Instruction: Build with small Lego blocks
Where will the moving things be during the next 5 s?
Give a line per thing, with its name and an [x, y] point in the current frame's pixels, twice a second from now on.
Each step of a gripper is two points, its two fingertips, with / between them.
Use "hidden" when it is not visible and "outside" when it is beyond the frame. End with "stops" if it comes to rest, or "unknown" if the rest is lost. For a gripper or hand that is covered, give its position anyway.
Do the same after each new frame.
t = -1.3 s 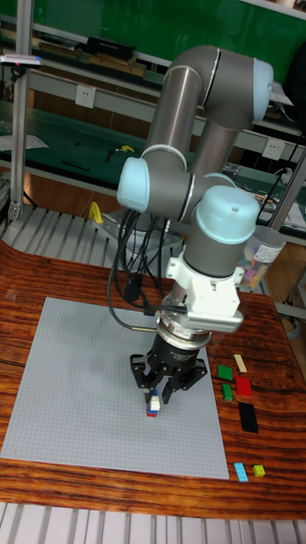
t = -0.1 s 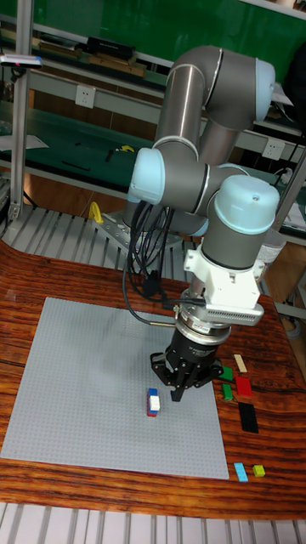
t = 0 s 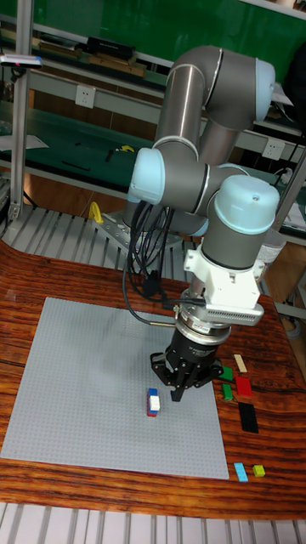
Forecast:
black two-finger gripper: [174, 400]/[178, 401] [172, 399]/[176, 400] [171, 398]/[174, 399] [169, 398]/[173, 398] [168, 399]/[172, 400] [167, 400]/[171, 401] [166, 403]/[170, 404] [164, 408]/[168, 409] [163, 413]/[167, 414] stops

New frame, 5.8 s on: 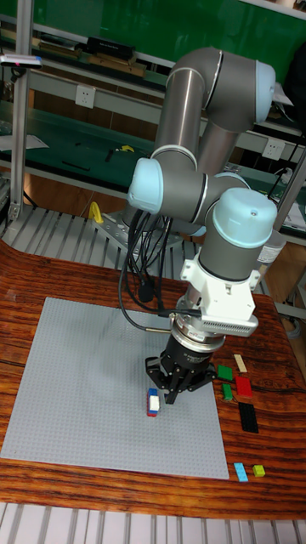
black two-finger gripper: [167, 403]/[171, 403] [166, 404]/[170, 405] [165, 406]/[169, 406] [164, 407]/[168, 407] [161, 406]/[165, 407] [158, 406]/[162, 407] [156, 407]/[160, 407] [156, 409]/[160, 410] [157, 411]/[161, 411] [160, 402]/[164, 402] [164, 393]/[168, 393]

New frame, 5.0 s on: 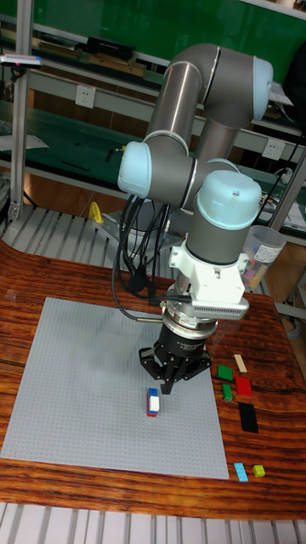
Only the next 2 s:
black two-finger gripper: [164, 393]/[168, 393] [164, 394]/[168, 394] [151, 393]/[155, 393] [129, 391]/[133, 391] [116, 390]/[120, 390]

